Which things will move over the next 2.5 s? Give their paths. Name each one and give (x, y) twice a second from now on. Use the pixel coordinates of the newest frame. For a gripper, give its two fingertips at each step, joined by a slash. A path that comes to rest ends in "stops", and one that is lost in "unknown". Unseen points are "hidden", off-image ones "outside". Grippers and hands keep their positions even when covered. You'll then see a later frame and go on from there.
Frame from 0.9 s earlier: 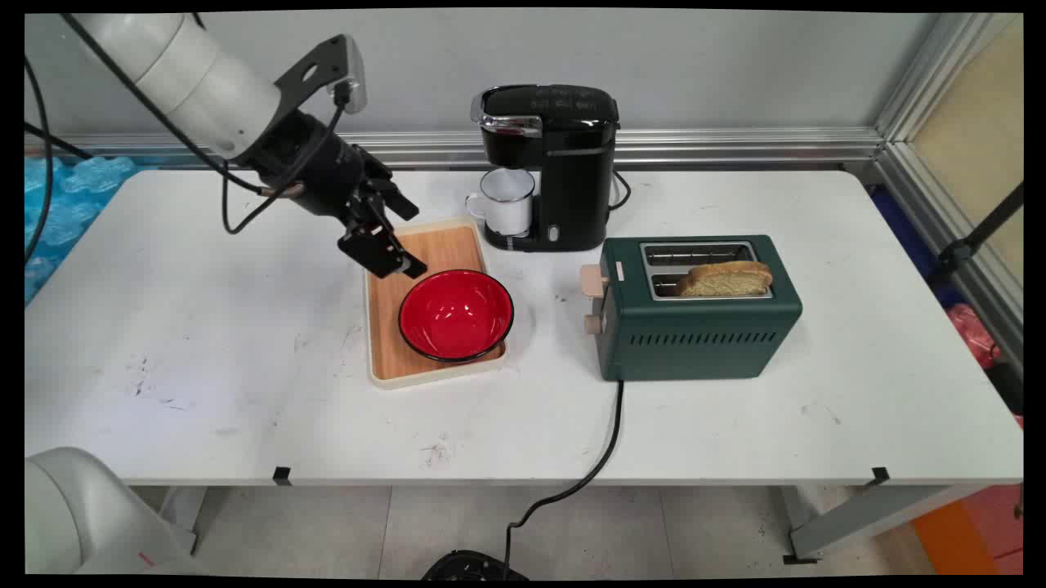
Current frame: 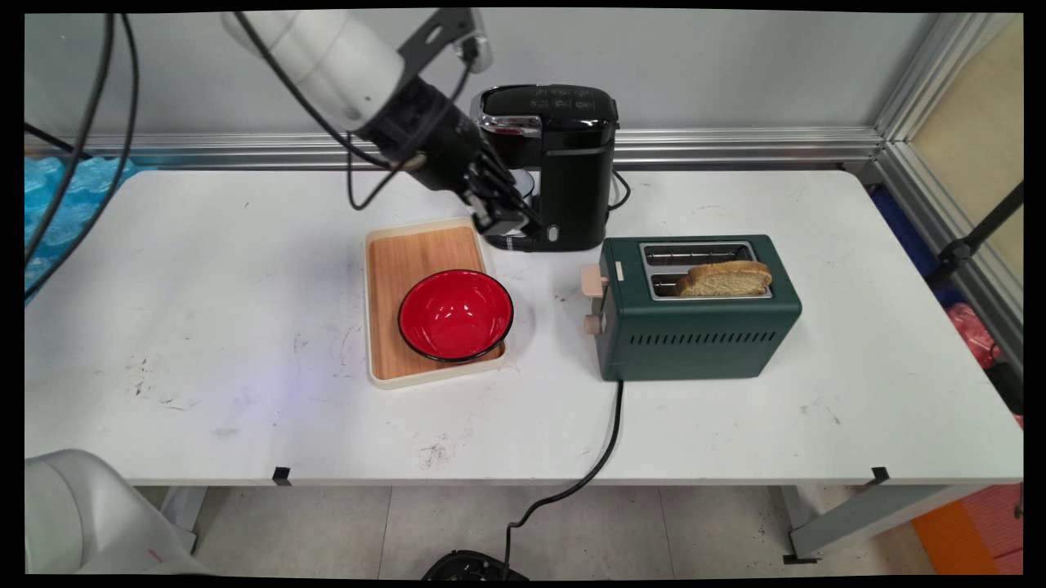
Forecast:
pink toaster lever: (592, 281) (592, 281) (592, 281) (591, 286) (589, 298) (588, 305)
black robot gripper: (534, 234)/(541, 225) (560, 246)/(565, 240) (580, 264)/(584, 257) (593, 278)/(598, 271) (593, 290)/(598, 283) (590, 297)/(595, 291)

